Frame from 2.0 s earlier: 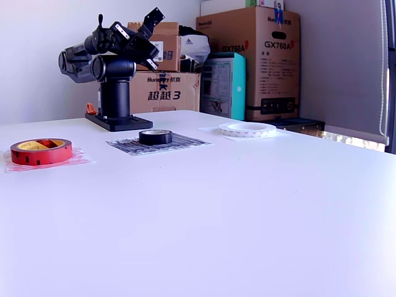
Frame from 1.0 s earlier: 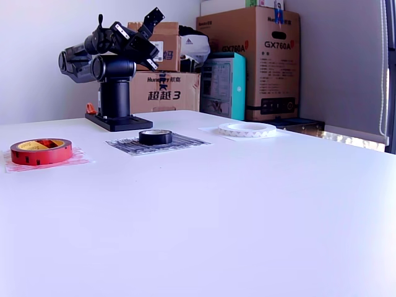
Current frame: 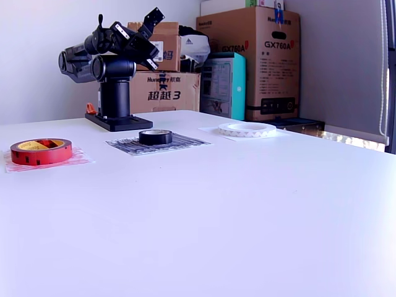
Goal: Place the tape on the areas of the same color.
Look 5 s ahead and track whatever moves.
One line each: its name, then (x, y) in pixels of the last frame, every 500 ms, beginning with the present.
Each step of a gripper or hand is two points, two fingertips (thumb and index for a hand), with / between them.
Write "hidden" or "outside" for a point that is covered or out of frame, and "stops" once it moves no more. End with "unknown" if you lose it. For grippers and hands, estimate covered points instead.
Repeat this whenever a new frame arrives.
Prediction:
black tape roll: (155, 137) (155, 137) (155, 137) (155, 137) (155, 137) (155, 137) (155, 137) (152, 136) (142, 140) (131, 157) (119, 174)
white tape roll: (247, 130) (247, 130) (247, 130) (247, 130) (247, 130) (247, 130) (247, 130) (247, 130) (251, 137) (262, 155) (272, 173)
human hand: outside outside outside outside outside outside (63, 103)/(90, 109) (128, 132)/(170, 126) (136, 138)/(176, 130) (165, 136)/(200, 130) (194, 134)/(225, 131)

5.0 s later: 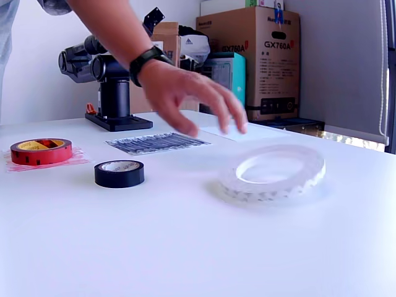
red tape roll: (41, 152) (54, 148) (116, 140) (124, 176) stops
white tape roll: (272, 173) (262, 195) stops
black robot gripper: (155, 52)/(157, 53) (155, 52)/(157, 53) (155, 52)/(157, 53) (155, 49)/(157, 50) (155, 34)/(157, 36) (155, 19)/(157, 20) outside outside outside (246, 36)/(251, 35) (237, 76)/(242, 75)
human hand: (194, 134)/(225, 131) (14, 144)/(64, 144) (52, 133)/(115, 121) (1, 124)/(4, 131) outside outside outside outside outside outside outside

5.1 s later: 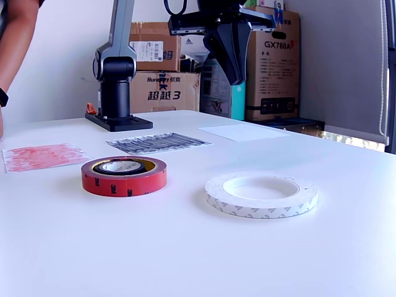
white tape roll: (262, 195) (262, 195) (262, 195) (262, 195) (262, 195) (262, 195) (262, 195) (262, 195) (262, 195) (274, 194) (291, 180)
black robot gripper: (236, 84)/(241, 83) (232, 112)/(248, 109) (214, 139)/(242, 134) (213, 158)/(244, 154) (218, 172)/(248, 169) (218, 175)/(247, 172) (216, 171)/(245, 168) (215, 167)/(243, 164) (215, 172)/(243, 171) (228, 181)/(250, 180) (243, 173)/(262, 171)

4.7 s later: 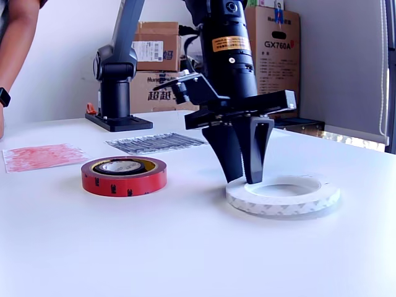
white tape roll: (283, 194) (296, 171) (275, 149) (253, 127) (237, 110) (241, 116) (245, 123) (247, 123) (245, 126) stops
black robot gripper: (236, 184)/(254, 183) (247, 166)/(267, 163) (240, 144)/(254, 142) (234, 123)/(242, 121) (229, 107)/(233, 105) (234, 115)/(238, 113) (238, 122)/(242, 120) (240, 123)/(245, 121) (238, 126)/(243, 124) (240, 125)/(245, 122) (237, 78)/(249, 78)

